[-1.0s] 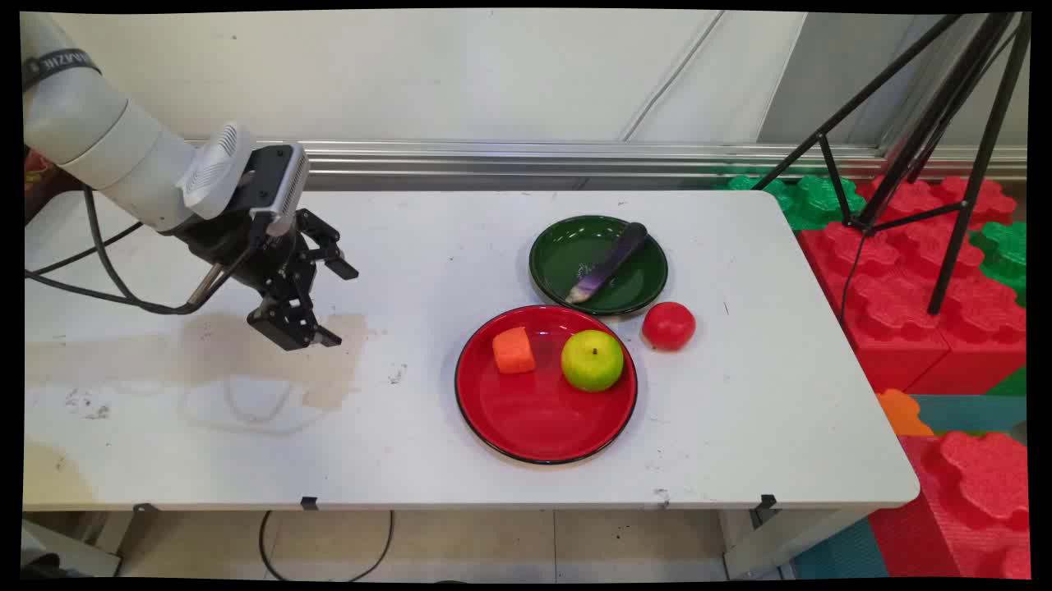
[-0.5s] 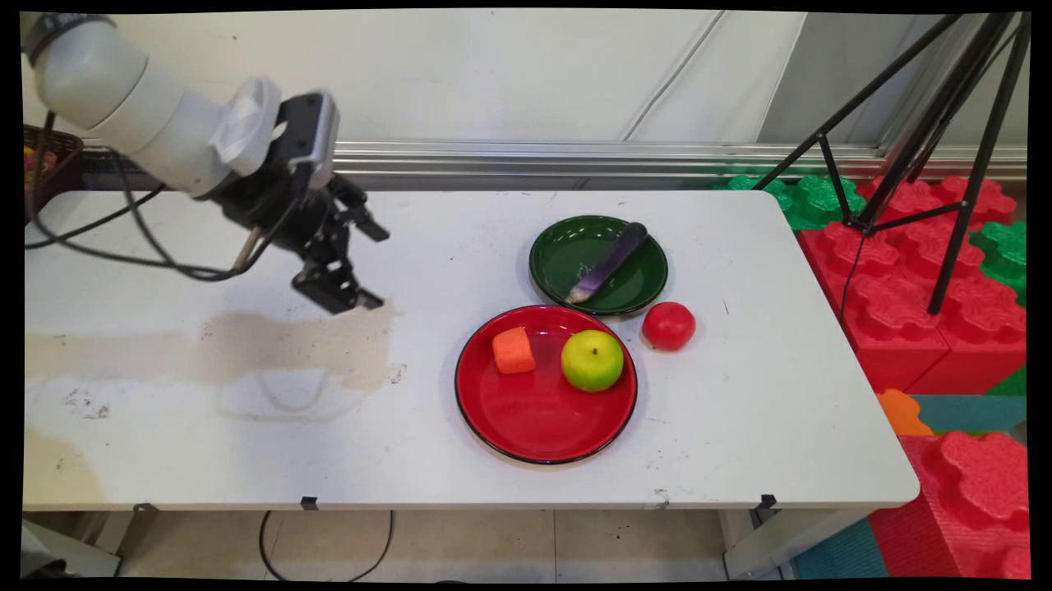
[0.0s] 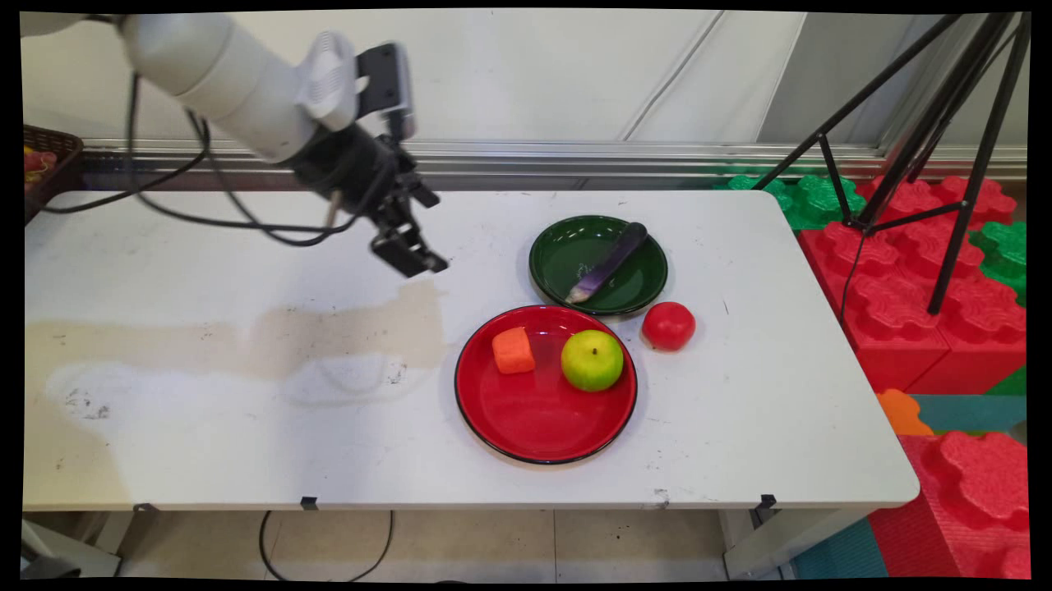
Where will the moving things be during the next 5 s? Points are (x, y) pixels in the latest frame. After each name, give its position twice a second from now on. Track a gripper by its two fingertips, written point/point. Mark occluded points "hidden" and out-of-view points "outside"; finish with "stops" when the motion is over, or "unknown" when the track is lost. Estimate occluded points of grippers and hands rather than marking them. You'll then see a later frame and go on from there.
purple eggplant: (610, 263) (610, 263) (610, 263) (610, 263) (610, 263) (610, 262) (612, 255) (612, 245) (588, 208) (534, 196) (466, 207)
black two-finger gripper: (444, 268)/(436, 202) (498, 251)/(480, 189) (549, 250)/(524, 194) (579, 262)/(558, 211) (609, 275)/(586, 229) (629, 280)/(602, 243) (627, 268)/(608, 240) (624, 255)/(612, 235) (599, 219)/(589, 198) (542, 209)/(534, 186) (471, 222)/(467, 197)

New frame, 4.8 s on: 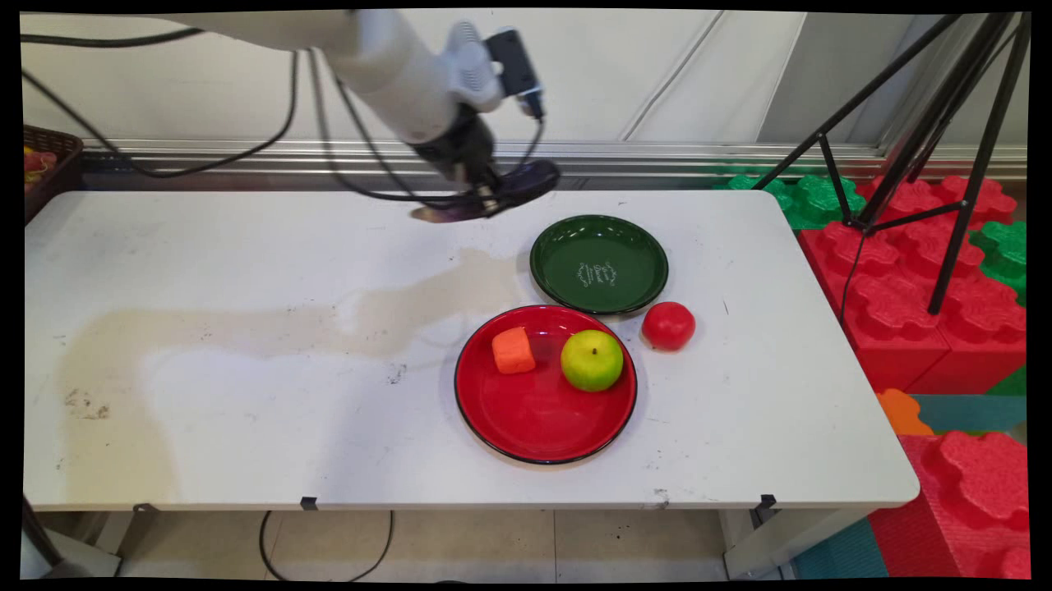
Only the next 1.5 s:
purple eggplant: (490, 195) (430, 224) (399, 249) (411, 268)
black two-finger gripper: (493, 210)/(488, 186) (439, 239)/(436, 213) (410, 264)/(410, 238) (421, 284)/(422, 256)

